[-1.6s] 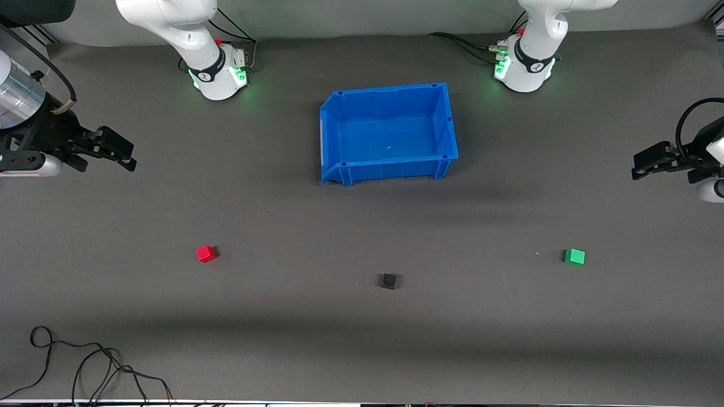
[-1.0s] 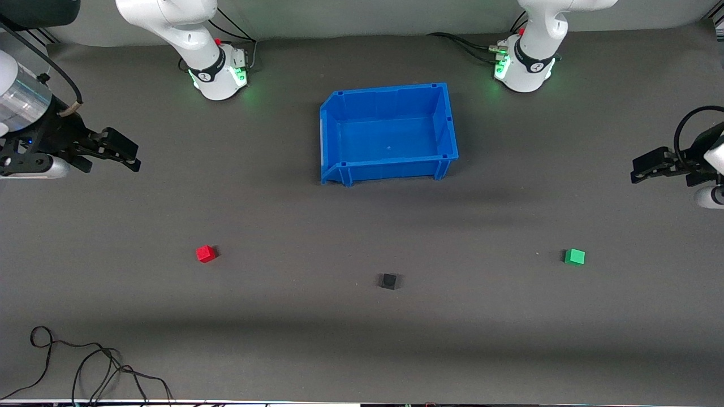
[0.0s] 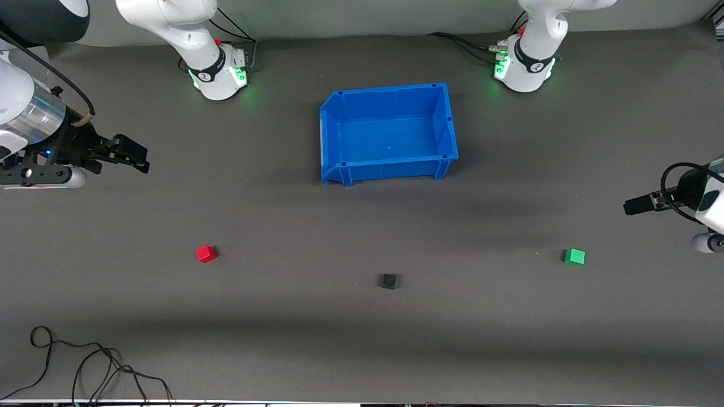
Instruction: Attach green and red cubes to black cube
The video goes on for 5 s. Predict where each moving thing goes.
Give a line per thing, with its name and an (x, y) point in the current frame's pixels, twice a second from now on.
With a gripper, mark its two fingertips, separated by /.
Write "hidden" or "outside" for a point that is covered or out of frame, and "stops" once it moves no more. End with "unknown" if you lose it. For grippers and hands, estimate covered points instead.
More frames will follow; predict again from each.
robot's left gripper: (628, 209)/(672, 200) (629, 209)/(673, 200) (630, 206)/(674, 197) (629, 203)/(674, 194) (632, 197)/(678, 188) (642, 194)/(690, 188) (638, 194)/(688, 190) (638, 188)/(688, 184) (627, 180)/(677, 178) stops

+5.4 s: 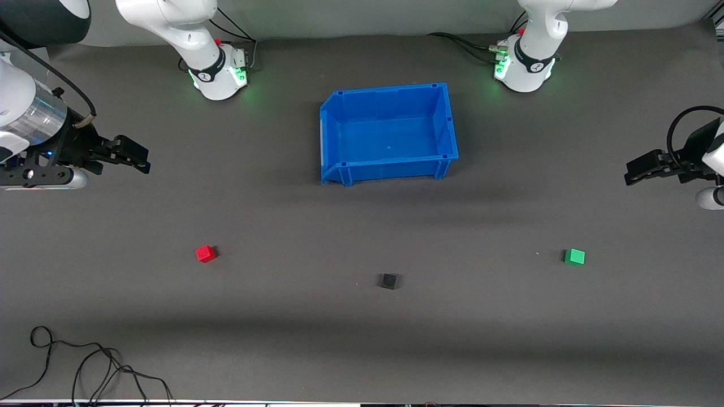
robot's left gripper: (629, 181)/(678, 178) (622, 181)/(671, 178) (621, 181)/(670, 178) (621, 181)/(670, 178) (620, 181)/(670, 178) (619, 183)/(668, 179) (607, 209)/(645, 190) (587, 244)/(604, 211) (597, 260)/(600, 227) (587, 268)/(588, 237) (586, 276)/(585, 247)
robot's right gripper: (103, 170)/(147, 169) (104, 170)/(147, 169) (104, 170)/(147, 169) (104, 170)/(147, 169) (106, 175)/(148, 175) (139, 185)/(173, 199) (155, 216)/(179, 237) (170, 221)/(192, 244) (180, 230)/(195, 254) (185, 237)/(198, 261) (193, 241)/(204, 265)

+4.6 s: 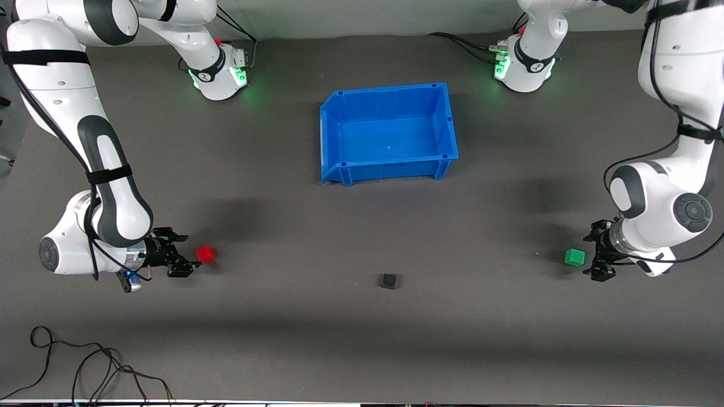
red cube: (206, 253) (206, 253) (206, 253) (217, 253) (241, 254) (278, 259) (307, 262) (314, 271) (328, 278) (350, 279) (362, 278)
green cube: (575, 257) (575, 257) (575, 257) (574, 258) (562, 262) (522, 268) (469, 277) (424, 284) (407, 280) stops
robot's left gripper: (586, 271)/(587, 241) (586, 277)/(585, 249) (583, 276)/(583, 251) (578, 276)/(579, 251) (576, 271)/(576, 259) (541, 279)/(539, 265) (471, 284)/(468, 270) (426, 296)/(423, 283) (410, 288)/(408, 275) stops
robot's right gripper: (186, 239)/(199, 263) (194, 242)/(205, 266) (200, 245)/(209, 262) (208, 248)/(213, 258) (243, 250)/(247, 261) (274, 255)/(276, 268) (318, 254)/(320, 267) (314, 265)/(314, 279) (327, 276)/(325, 289) (352, 277)/(350, 290) (364, 274)/(362, 287)

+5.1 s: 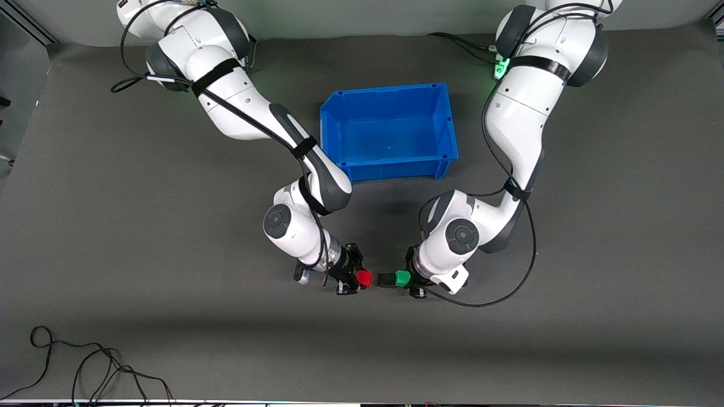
robot's left gripper: (406, 287)/(405, 274) (406, 287)/(404, 274) (406, 286)/(404, 274) (406, 287)/(405, 275) (408, 297)/(404, 267) (424, 311)/(420, 279) (476, 302)/(486, 268) (542, 263)/(574, 246) (596, 227)/(641, 225) (622, 186)/(672, 191) (634, 159)/(687, 164)
robot's right gripper: (365, 275)/(362, 288) (366, 284)/(364, 297) (374, 281)/(372, 294) (375, 279)/(374, 292) (375, 278)/(373, 293) (373, 271)/(371, 300) (348, 271)/(347, 304) (277, 247)/(286, 284) (184, 212)/(209, 240) (133, 220)/(169, 229) (110, 223)/(145, 226)

